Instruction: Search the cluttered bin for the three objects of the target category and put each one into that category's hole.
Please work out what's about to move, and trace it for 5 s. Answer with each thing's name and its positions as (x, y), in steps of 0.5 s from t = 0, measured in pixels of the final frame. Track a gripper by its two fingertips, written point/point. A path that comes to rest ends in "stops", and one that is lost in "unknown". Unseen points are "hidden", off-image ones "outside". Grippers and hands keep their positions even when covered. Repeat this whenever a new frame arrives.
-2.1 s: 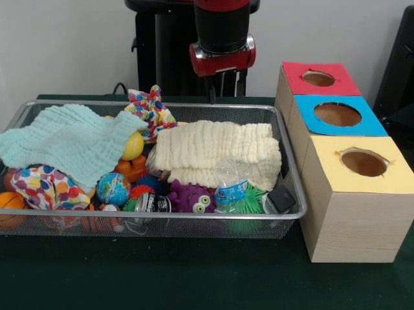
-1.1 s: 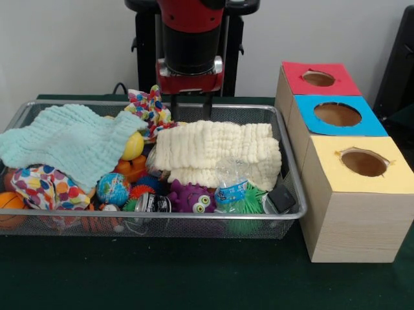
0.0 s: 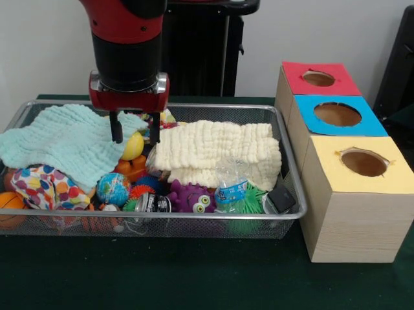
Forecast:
gripper: (146, 144)/(119, 143) (156, 143)/(128, 143) (200, 143)/(170, 144) (236, 148)/(205, 150) (229, 161)/(198, 162) (219, 167)/(188, 168) (216, 168)/(186, 168) (223, 166)/(192, 167) (243, 168)/(213, 169) (258, 178)/(230, 180) (255, 189)/(228, 191)

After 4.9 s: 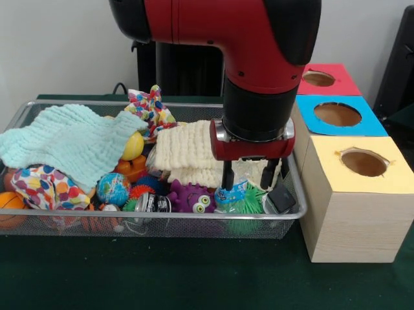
clear plastic bottle with blue label: (232, 185) (232, 185) (232, 185) (232, 185) (231, 185) (229, 186) (227, 189) (226, 194) (230, 188) (237, 185) (237, 190)
gripper: (257, 188)/(229, 190) (248, 191)/(221, 193) (244, 192)/(217, 194) (243, 194)/(217, 196) (242, 194)/(216, 196) (235, 194)/(209, 195) (226, 197)/(200, 199) (229, 202)/(204, 203) (236, 197)/(211, 198) (245, 193)/(221, 195) (246, 200)/(221, 202)

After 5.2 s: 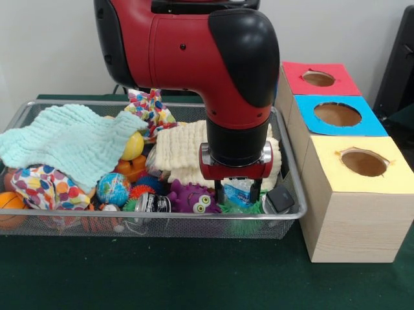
clear plastic bottle with blue label: (237, 192) (237, 192) (238, 193) (239, 194) (240, 194) (239, 186) (236, 162) (237, 120) (251, 72) (274, 36) (294, 37)
gripper: (246, 202)/(221, 203) (246, 203)/(221, 205) (245, 204)/(222, 205) (244, 205)/(227, 206) (245, 206)/(227, 207) (244, 199)/(227, 200) (240, 172)/(221, 173) (239, 131)/(220, 131) (249, 82)/(229, 82) (276, 47)/(257, 47) (299, 44)/(280, 43)

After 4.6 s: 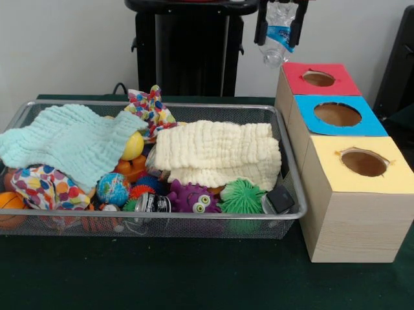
clear plastic bottle with blue label: (279, 34) (298, 38) (314, 43) (323, 61) (322, 78) (327, 86) (331, 88) (334, 95) (337, 103) (335, 111) (334, 113)
gripper: (282, 45)/(263, 44) (300, 45)/(282, 44) (319, 54)/(301, 53) (326, 71)/(309, 69) (323, 90)/(306, 88) (328, 95)/(312, 93) (333, 96)/(317, 93) (334, 104)/(318, 101) (338, 114)/(321, 110) (335, 122)/(318, 118) (334, 125)/(317, 121)

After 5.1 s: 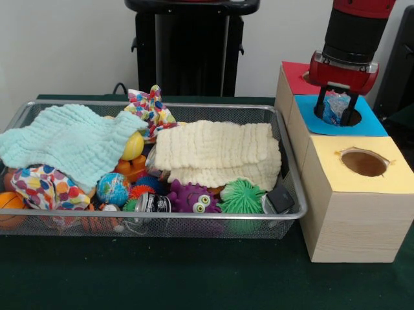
gripper: (335, 127)/(316, 123) (338, 130)/(315, 124) (338, 130)/(315, 125) (341, 117)/(318, 112) (339, 118)/(316, 112) (328, 119)/(321, 117) (322, 116)/(322, 116) (321, 115)/(321, 115) (321, 115)/(318, 114) (331, 116)/(307, 111) (332, 112)/(308, 106)

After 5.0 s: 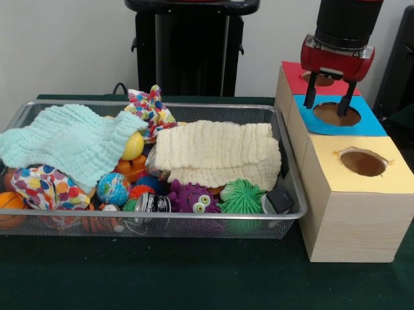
gripper: (332, 114)/(308, 108) (330, 96)/(305, 90) (302, 83)/(276, 76) (239, 89)/(213, 81) (203, 92)/(178, 83) (175, 89)/(151, 81) (130, 89)/(108, 81) (109, 100)/(88, 92) (125, 115)/(103, 108) (136, 119)/(114, 113) (125, 124)/(104, 118)

